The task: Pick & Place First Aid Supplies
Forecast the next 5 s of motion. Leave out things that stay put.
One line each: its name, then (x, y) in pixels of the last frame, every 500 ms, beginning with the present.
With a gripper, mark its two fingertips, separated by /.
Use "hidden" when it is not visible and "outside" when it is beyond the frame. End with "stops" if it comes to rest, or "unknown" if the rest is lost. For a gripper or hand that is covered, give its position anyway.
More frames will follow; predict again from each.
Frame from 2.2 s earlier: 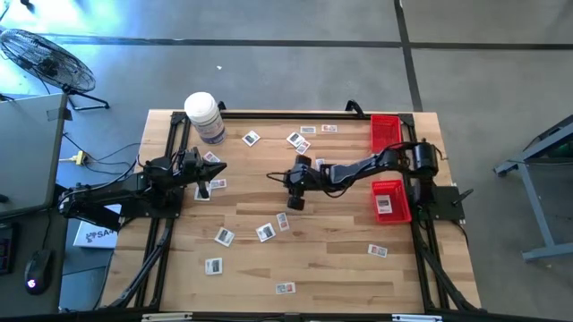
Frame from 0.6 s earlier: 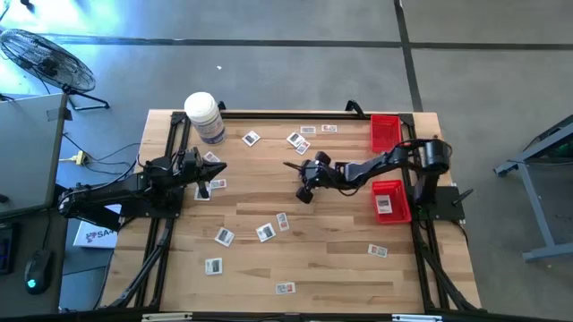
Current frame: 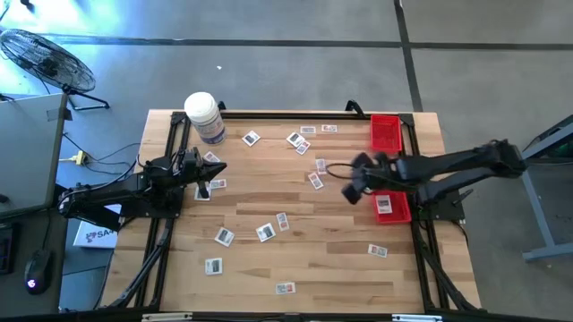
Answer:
robot's right gripper: (352, 175)/(352, 175) (380, 191)/(380, 191) (376, 194)/(376, 194) (373, 191)/(377, 188) (322, 162)/(325, 158) (312, 177)/(314, 172) (313, 187)/(315, 182) (312, 196)/(312, 191) (313, 192)/(314, 187) stops

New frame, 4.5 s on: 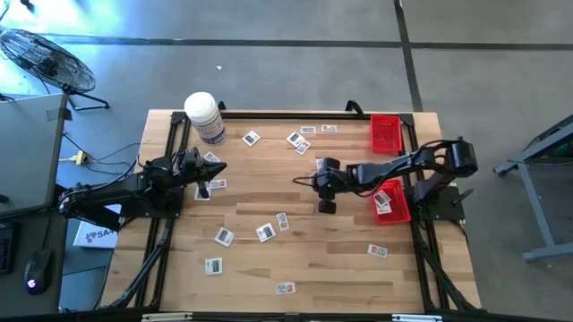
robot's right gripper: (314, 191)/(314, 186) (316, 194)/(316, 189) (313, 190)/(313, 190) (309, 183)/(310, 182) (301, 184)/(302, 180) (298, 184)/(301, 179) (300, 183)/(301, 183) (302, 177)/(302, 177) (299, 187)/(301, 182) (301, 185)/(303, 182) (303, 184)/(303, 183)

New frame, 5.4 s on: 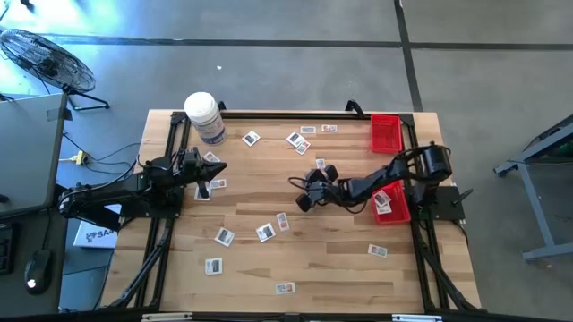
white packet with red print: (321, 165) (321, 165) (321, 165) (321, 165) (321, 165) (321, 165) (320, 166) (320, 167) (312, 191) stops
robot's right gripper: (301, 182)/(301, 182) (326, 153)/(326, 153) (375, 131)/(375, 131) (377, 132)/(378, 132) (367, 129)/(373, 129) (328, 155)/(331, 152) (317, 171)/(320, 168) (317, 173)/(319, 170) (309, 199)/(309, 195) (307, 199)/(308, 195) (304, 201)/(306, 197)

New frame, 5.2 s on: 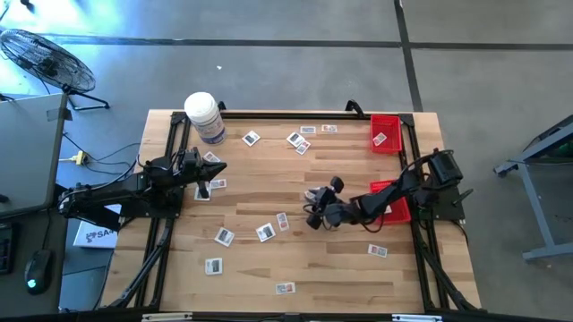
white packet with red print: (312, 194) (313, 193) (313, 194) (313, 195) hidden hidden hidden hidden hidden (381, 139) (381, 139)
robot's right gripper: (304, 198)/(308, 192) (300, 199)/(305, 194) (305, 198)/(308, 196) (306, 198)/(306, 198) (315, 178)/(315, 178) (366, 136)/(366, 136) (379, 132)/(379, 132) (371, 134)/(376, 134) (341, 163)/(343, 162) (339, 217)/(339, 216) (378, 254)/(378, 253)

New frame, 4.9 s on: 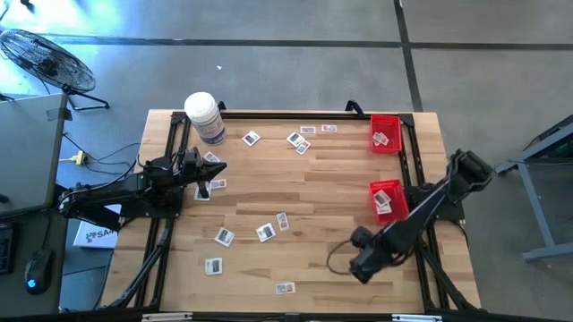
white packet with red print: hidden hidden hidden (340, 256) (334, 251) (327, 245) (323, 242) (323, 240) (321, 234) stops
robot's right gripper: (371, 256)/(371, 256) (378, 248)/(378, 248) (367, 252)/(367, 252) (337, 257)/(337, 257) (308, 246)/(308, 246) (321, 253)/(320, 251) (332, 254)/(328, 248) (330, 247)/(327, 243) (327, 242)/(327, 241) (326, 239)/(326, 239) (320, 241)/(319, 237)

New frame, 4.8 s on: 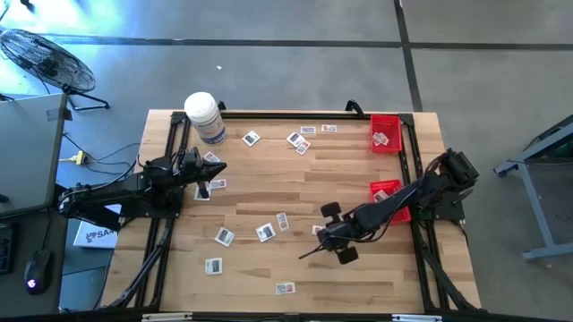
white packet with red print: (321, 231) hidden hidden hidden hidden hidden hidden hidden hidden (385, 140) (385, 140)
robot's right gripper: (327, 237)/(327, 235) (314, 241)/(313, 235) (313, 237)/(312, 231) (314, 233)/(314, 228) (313, 227)/(313, 227) (320, 203)/(320, 203) (359, 141)/(359, 141) (378, 124)/(379, 124) (381, 136)/(382, 135) (367, 124)/(371, 122) (326, 128)/(330, 125)

